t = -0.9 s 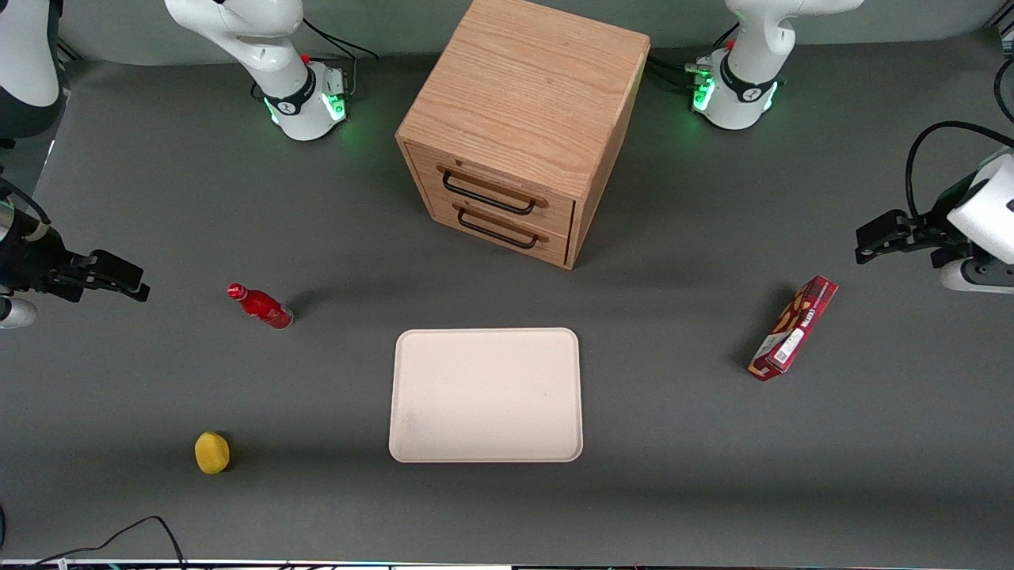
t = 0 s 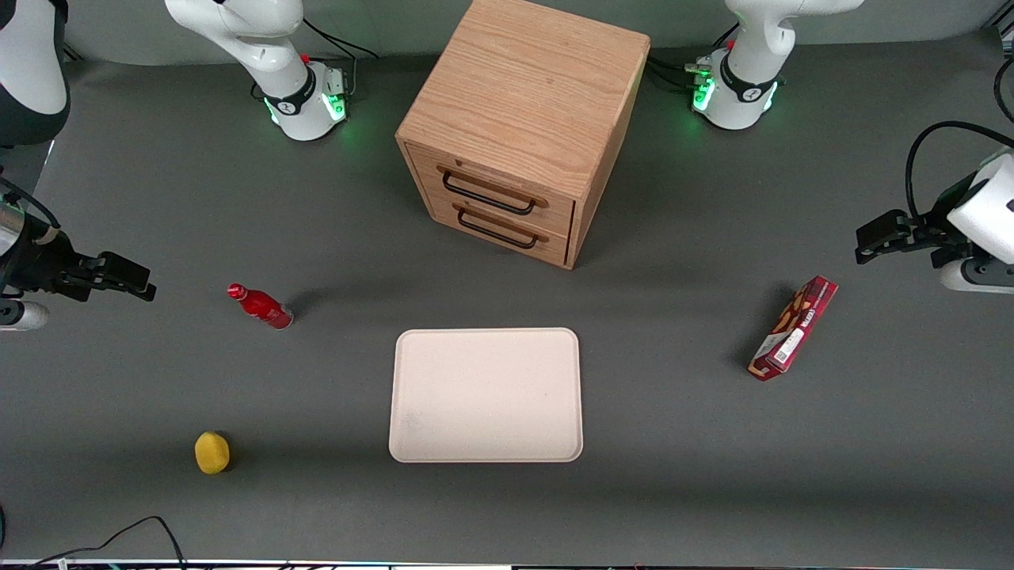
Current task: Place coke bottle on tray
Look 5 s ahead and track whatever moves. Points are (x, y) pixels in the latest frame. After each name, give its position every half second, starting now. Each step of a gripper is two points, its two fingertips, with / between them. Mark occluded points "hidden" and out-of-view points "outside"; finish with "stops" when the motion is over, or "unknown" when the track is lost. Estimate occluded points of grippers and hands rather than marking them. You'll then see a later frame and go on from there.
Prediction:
red coke bottle: (261, 307) (261, 307) (261, 307) (261, 307) (261, 307) (261, 307) (261, 307) (269, 312) (303, 334) (353, 371) (388, 406)
gripper: (91, 295)/(150, 295) (93, 295)/(152, 295) (116, 296)/(172, 295) (170, 295)/(220, 291) (205, 285)/(249, 280) (214, 289)/(244, 286) (226, 292)/(248, 290) (237, 296)/(251, 293) (262, 312)/(278, 309) (351, 359)/(368, 356) (379, 397)/(395, 396)

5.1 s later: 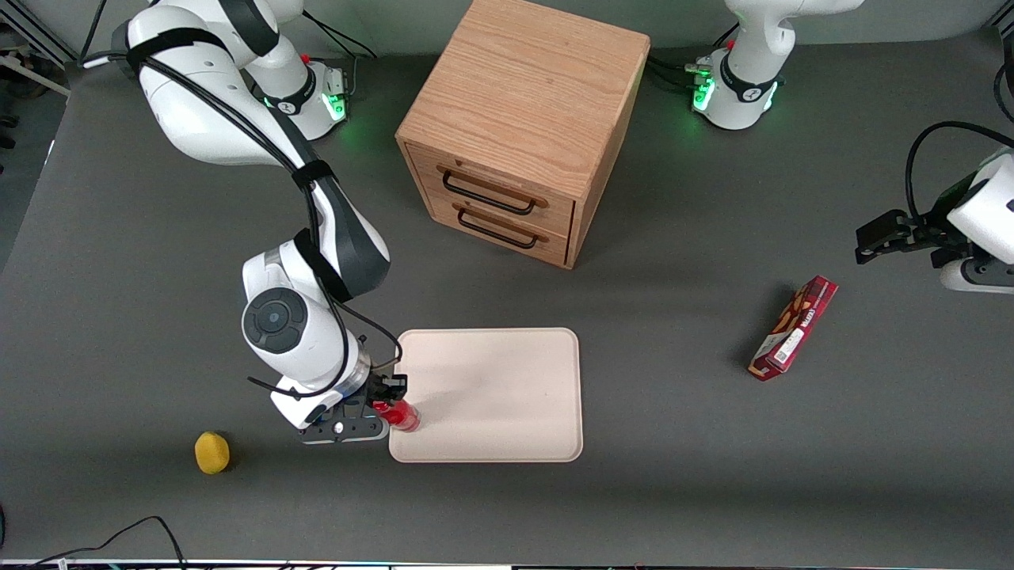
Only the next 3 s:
gripper: (375, 401)/(391, 400) (378, 403)/(395, 401) (341, 398)/(393, 394) (194, 370)/(255, 369) (57, 325)/(126, 323) (56, 310)/(117, 312) (60, 285)/(120, 288)

